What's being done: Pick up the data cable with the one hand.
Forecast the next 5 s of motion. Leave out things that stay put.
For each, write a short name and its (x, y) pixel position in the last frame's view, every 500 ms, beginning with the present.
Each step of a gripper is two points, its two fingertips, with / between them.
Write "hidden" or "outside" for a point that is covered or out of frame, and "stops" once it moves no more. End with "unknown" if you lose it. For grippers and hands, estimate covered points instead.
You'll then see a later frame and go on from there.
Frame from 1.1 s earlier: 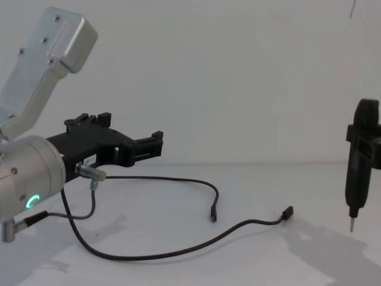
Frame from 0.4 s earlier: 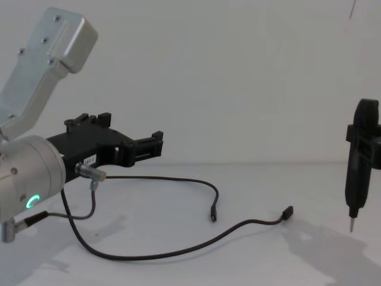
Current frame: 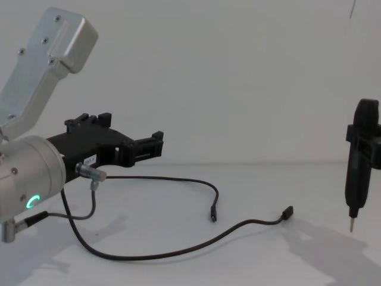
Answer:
black data cable: (162, 219) (162, 219) (162, 219) (162, 219) (162, 219) (162, 219) (162, 219) (161, 219) (158, 217) (161, 208) (161, 197)
black test pen: (360, 160) (360, 160) (360, 160) (360, 160) (360, 160) (360, 160) (360, 160) (360, 160) (362, 152) (369, 111) (373, 66)
left gripper: (160, 144)/(105, 122) (180, 147)/(129, 122) (216, 159)/(170, 131) (252, 185)/(211, 156) (262, 207)/(225, 183) (262, 223)/(237, 206) (259, 232)/(239, 216) (248, 232)/(240, 219) (241, 224)/(240, 218) (245, 204)/(241, 198) (236, 181)/(231, 176)
right gripper: (359, 144)/(350, 133) (359, 144)/(350, 133) (359, 144)/(350, 133) (359, 144)/(350, 133) (359, 144)/(350, 133) (359, 144)/(350, 133) (359, 144)/(350, 133) (359, 144)/(350, 133) (361, 136)/(352, 126) (370, 92)/(361, 84) (377, 39)/(368, 34)

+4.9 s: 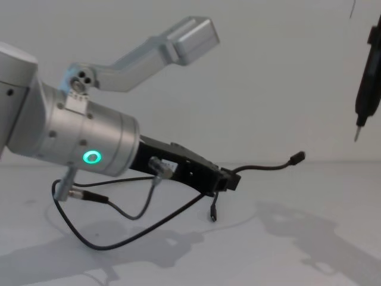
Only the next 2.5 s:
black data cable: (161, 198) (162, 194) (162, 191) stops
black test pen: (376, 67) (361, 60) (347, 52) (337, 53) (336, 62) (333, 67)
left gripper: (236, 182)/(232, 177) (233, 178)/(229, 172) (230, 174)/(226, 168) (229, 171)/(224, 165) stops
right gripper: (380, 41)/(371, 35) (365, 33)/(357, 28) (351, 25)/(342, 21) (340, 26)/(332, 23) (337, 37)/(329, 35) (335, 42)/(327, 39)

